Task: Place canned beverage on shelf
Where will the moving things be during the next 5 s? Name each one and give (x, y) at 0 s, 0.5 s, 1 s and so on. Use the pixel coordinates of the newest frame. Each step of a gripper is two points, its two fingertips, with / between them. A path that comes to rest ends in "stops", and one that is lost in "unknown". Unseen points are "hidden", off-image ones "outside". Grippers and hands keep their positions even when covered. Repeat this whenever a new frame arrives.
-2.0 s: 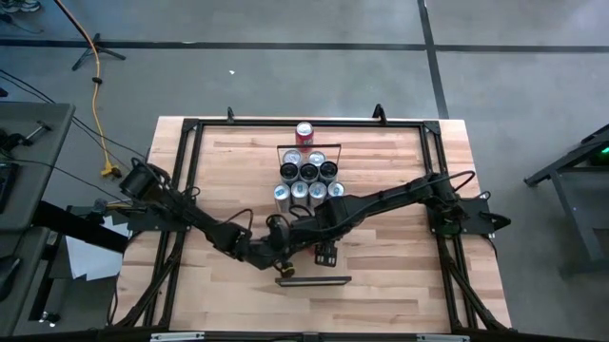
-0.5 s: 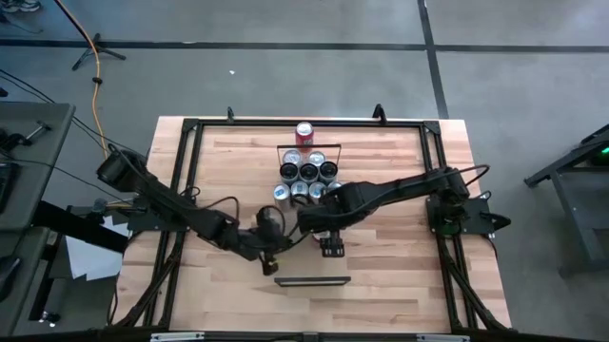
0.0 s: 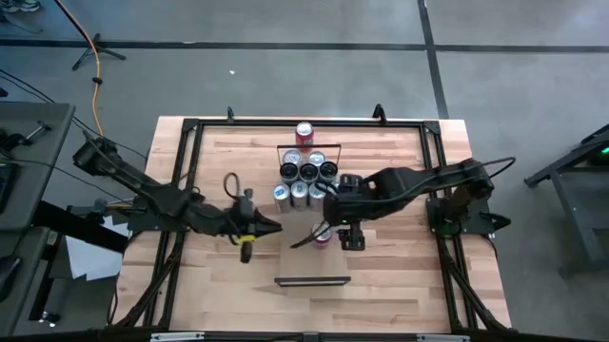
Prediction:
red soda can: (322, 235) (322, 235) (322, 235) (318, 233) (312, 227) (309, 223) (309, 223) (307, 220) (301, 216) stops
robot's left gripper: (282, 228)/(282, 228) (268, 209)/(268, 209) (270, 188)/(270, 188) (269, 186)/(269, 186) (270, 186)/(270, 186) (270, 188)/(270, 188) (270, 188)/(270, 188) (270, 189)/(270, 189) (269, 190)/(269, 190) (265, 211)/(265, 211) (267, 226)/(267, 226)
robot's right gripper: (337, 231)/(337, 206) (347, 259)/(351, 240) (339, 245)/(340, 244) (329, 245)/(329, 245) (309, 228)/(309, 228) (328, 238)/(328, 238) (324, 238)/(324, 238) (316, 232)/(316, 232) (302, 224)/(302, 224) (310, 229)/(310, 229) (313, 218)/(313, 218)

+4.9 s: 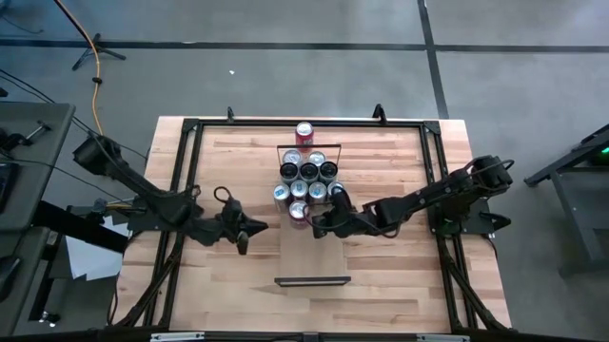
red soda can: (299, 215) (296, 215) (293, 215) (292, 215) (291, 215) (290, 215) (289, 216) (285, 217) stops
robot's left gripper: (266, 226)/(266, 226) (272, 227)/(272, 227) (272, 227)/(272, 227) (270, 224)/(270, 224) (268, 221)/(268, 221) (266, 220)/(266, 220) (265, 218)/(265, 218) (265, 219)/(265, 219) (267, 218)/(267, 218) (260, 229)/(260, 229) (244, 163)/(244, 163)
robot's right gripper: (312, 219)/(312, 219) (310, 215)/(310, 215) (304, 218)/(304, 218) (306, 218)/(306, 218) (303, 211)/(303, 211) (301, 213)/(301, 213) (301, 214)/(301, 214) (296, 219)/(296, 219) (305, 215)/(305, 215) (334, 197)/(334, 197) (346, 170)/(346, 170)

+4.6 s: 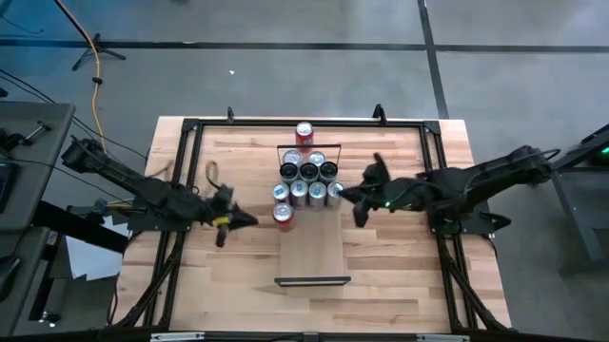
red soda can: (304, 137) (304, 137) (304, 137) (304, 137) (304, 137) (304, 137) (304, 137) (306, 135) (312, 129) (319, 122) (340, 126)
robot's left gripper: (258, 223)/(258, 223) (242, 161)/(242, 161) (250, 162)/(251, 164) (245, 150)/(248, 164) (240, 142)/(246, 158) (230, 132)/(241, 146) (221, 142)/(229, 155) (223, 145)/(229, 158) (224, 148)/(229, 162) (224, 148)/(229, 162) (223, 144)/(230, 157)
robot's right gripper: (337, 193)/(337, 193) (345, 170)/(345, 170) (345, 170)/(345, 170) (344, 170)/(345, 169) (339, 170)/(352, 155) (312, 108)/(331, 103) (292, 114)/(312, 113) (293, 124)/(313, 127) (294, 132)/(313, 135) (299, 131)/(316, 132) (330, 114)/(348, 109)

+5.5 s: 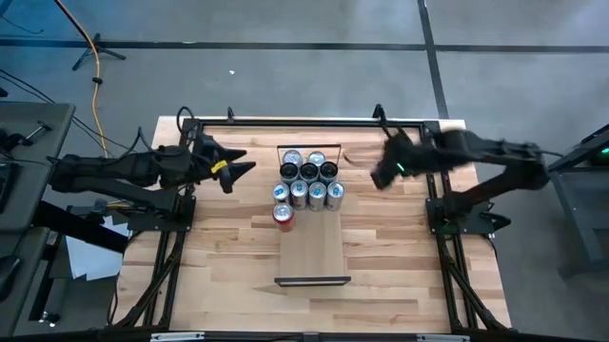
red soda can: hidden (344, 228) hidden (322, 252) (322, 252) (321, 251) (320, 251) (321, 250) (324, 246) (327, 239) (328, 233)
robot's left gripper: (245, 152)/(252, 162) (267, 158)/(272, 168) (267, 163)/(271, 174) (268, 172)/(270, 183) (268, 173)/(270, 185) (268, 172)/(270, 184) (268, 173)/(271, 186) (269, 183)/(271, 197) (269, 183)/(271, 197) (267, 176)/(271, 190) (264, 169)/(270, 181)
robot's right gripper: (374, 169)/(390, 159) (352, 225)/(357, 211) (325, 259)/(322, 238) (320, 264)/(315, 244) (320, 266)/(314, 239) (326, 257)/(323, 229) (313, 248)/(336, 239) (308, 251)/(332, 245) (315, 249)/(333, 244) (315, 250)/(321, 232) (325, 235)/(323, 216)

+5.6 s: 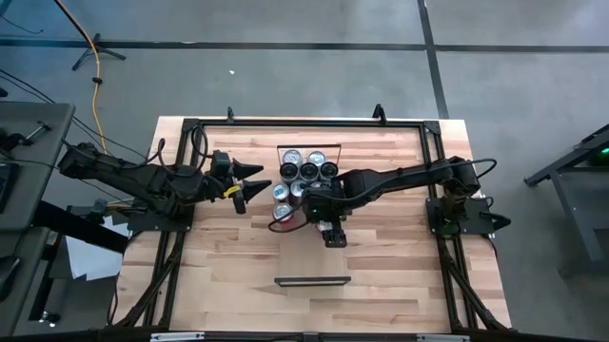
robot's left gripper: (264, 168)/(270, 180) (263, 170)/(269, 182) (263, 169)/(269, 181) (253, 168)/(254, 182) (244, 169)/(243, 179) (243, 182)/(243, 182) stops
robot's right gripper: (324, 236)/(323, 214) (320, 235)/(319, 213) (322, 227)/(322, 205) (358, 222)/(360, 211) (349, 205)/(349, 204) (347, 198)/(348, 196) stops

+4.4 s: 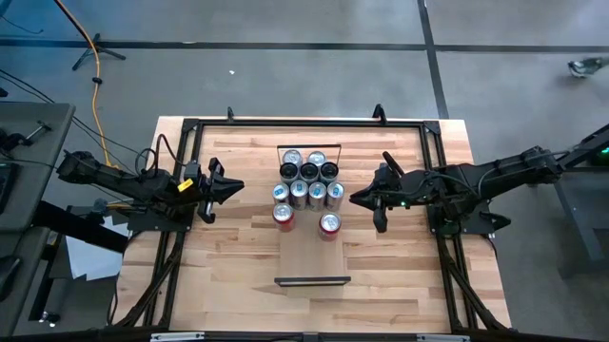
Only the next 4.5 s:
robot's right gripper: (349, 199)/(350, 197) (350, 198)/(350, 196) (350, 198)/(350, 196) (350, 198)/(350, 196) (351, 199)/(352, 197) (354, 200)/(354, 198) (354, 199)/(354, 198) (361, 213)/(362, 212) (364, 252)/(365, 251) (342, 244)/(342, 244)

